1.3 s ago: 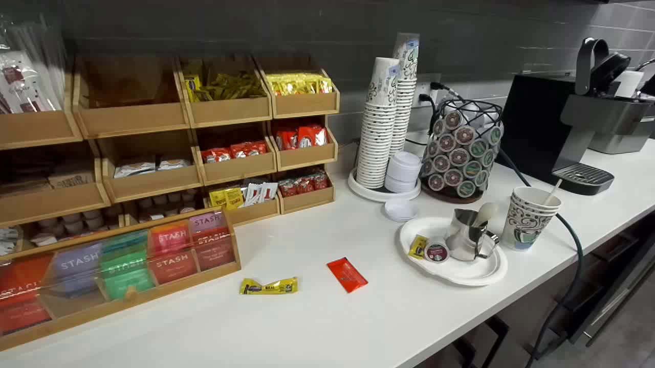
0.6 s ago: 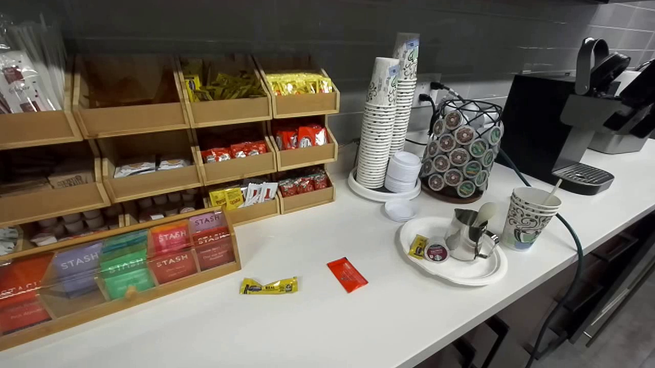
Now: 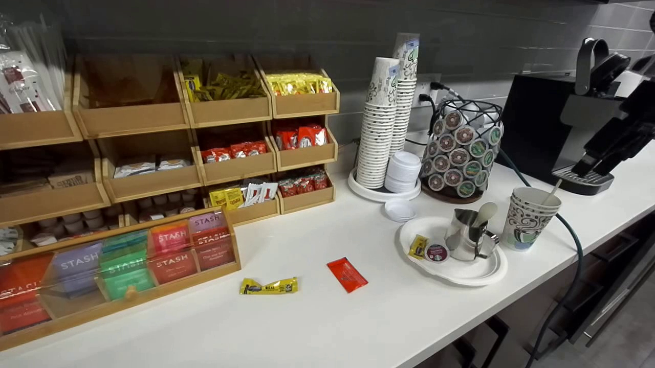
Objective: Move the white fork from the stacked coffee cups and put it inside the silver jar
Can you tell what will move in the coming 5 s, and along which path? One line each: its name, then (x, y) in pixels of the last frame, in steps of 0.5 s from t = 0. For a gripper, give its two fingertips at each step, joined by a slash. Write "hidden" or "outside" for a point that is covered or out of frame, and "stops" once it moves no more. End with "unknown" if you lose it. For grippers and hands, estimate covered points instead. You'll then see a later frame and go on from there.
white plastic fork: (536, 212) (536, 212) (536, 212) (536, 212) (536, 214) (531, 208) (543, 180) (542, 166) (498, 196) (487, 214) (477, 229)
short stack of patterned coffee cups: (529, 218) (529, 218) (529, 218) (529, 218) (535, 218) (519, 211) (511, 211) stops
gripper: (597, 174)/(578, 175) (591, 179)/(577, 180) (586, 178)/(579, 175) (562, 190)/(556, 189) (557, 190)/(556, 190) (558, 185)/(557, 185) (572, 153)/(572, 153) (571, 134)/(571, 134) (522, 165)/(523, 166) (503, 183)/(503, 184) (545, 158)/(545, 155)

